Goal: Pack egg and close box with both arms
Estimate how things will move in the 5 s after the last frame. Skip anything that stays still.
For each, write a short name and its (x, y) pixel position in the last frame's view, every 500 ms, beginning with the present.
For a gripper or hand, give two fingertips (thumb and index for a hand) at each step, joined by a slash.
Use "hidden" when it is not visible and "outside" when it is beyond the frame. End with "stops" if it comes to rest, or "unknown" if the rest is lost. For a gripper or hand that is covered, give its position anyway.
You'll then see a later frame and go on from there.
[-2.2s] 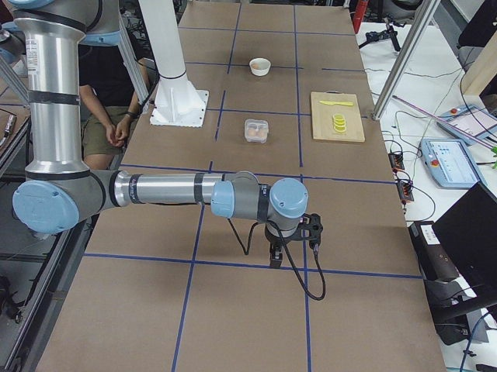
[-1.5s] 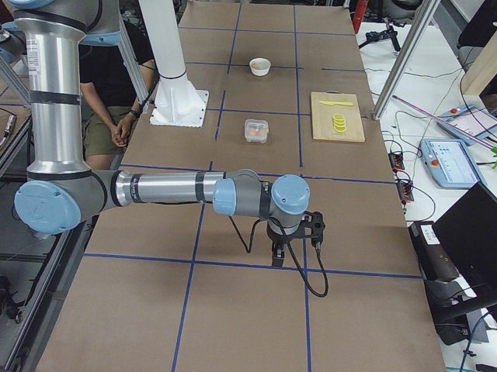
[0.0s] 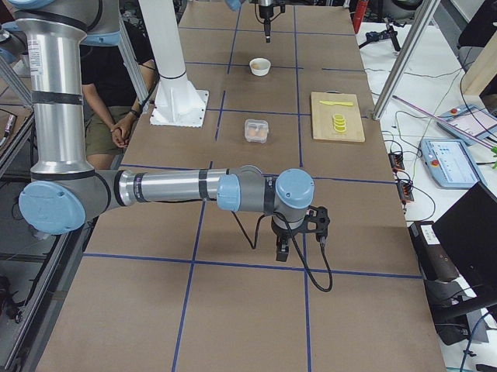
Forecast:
brown egg: (259, 66) (259, 66) (259, 66) hidden hidden hidden hidden (256, 62) (260, 71) (260, 90) (257, 109)
robot's left gripper: (267, 40)/(267, 45) (264, 53)/(264, 60) (261, 58)/(261, 65) (259, 60)/(258, 68) (255, 63)/(255, 71) (253, 66)/(253, 73) (253, 67)/(253, 73) (257, 61)/(256, 66) (265, 62)/(265, 66) (261, 91)/(263, 93) (258, 117)/(260, 118)

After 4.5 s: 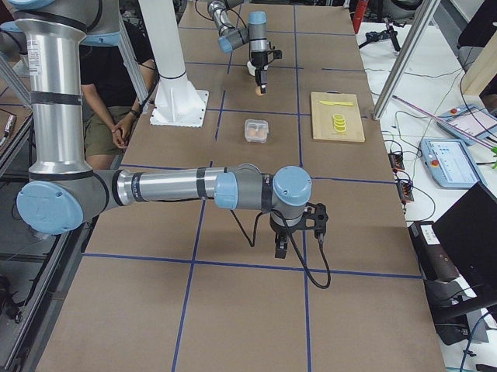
brown egg: (259, 91) (257, 109) (257, 120) (260, 125) hidden hidden hidden hidden (262, 126) stops
hand on the right: (112, 132)/(122, 141) (111, 131)/(122, 140) (111, 131)/(122, 140) (112, 131)/(122, 140) outside outside outside outside (120, 133)/(123, 140) stops
robot's left gripper: (260, 92)/(263, 94) (258, 117)/(260, 118) (257, 120)/(259, 121) (259, 115)/(262, 116) (268, 95)/(272, 97) (279, 64)/(283, 68) (296, 40)/(300, 44) (301, 29)/(303, 34) (300, 28)/(302, 34) (300, 20)/(299, 28) (302, 2)/(300, 10)
robot's right gripper: (282, 224)/(280, 252) (281, 224)/(279, 252) (281, 223)/(279, 251) (282, 217)/(281, 245) (282, 179)/(279, 202) (270, 148)/(268, 163) (251, 149)/(251, 149) (250, 132)/(250, 132) (257, 109)/(257, 109) (270, 92)/(270, 99) (286, 107)/(287, 122)

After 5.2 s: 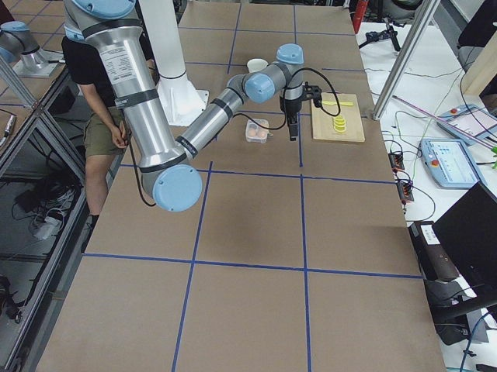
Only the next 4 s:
robot's left gripper: outside/(300, 4) outside outside outside stops
robot's right gripper: (290, 125)/(292, 140) (290, 173)/(294, 193) (278, 215)/(279, 239) (273, 235)/(274, 262) (277, 231)/(279, 259) stops

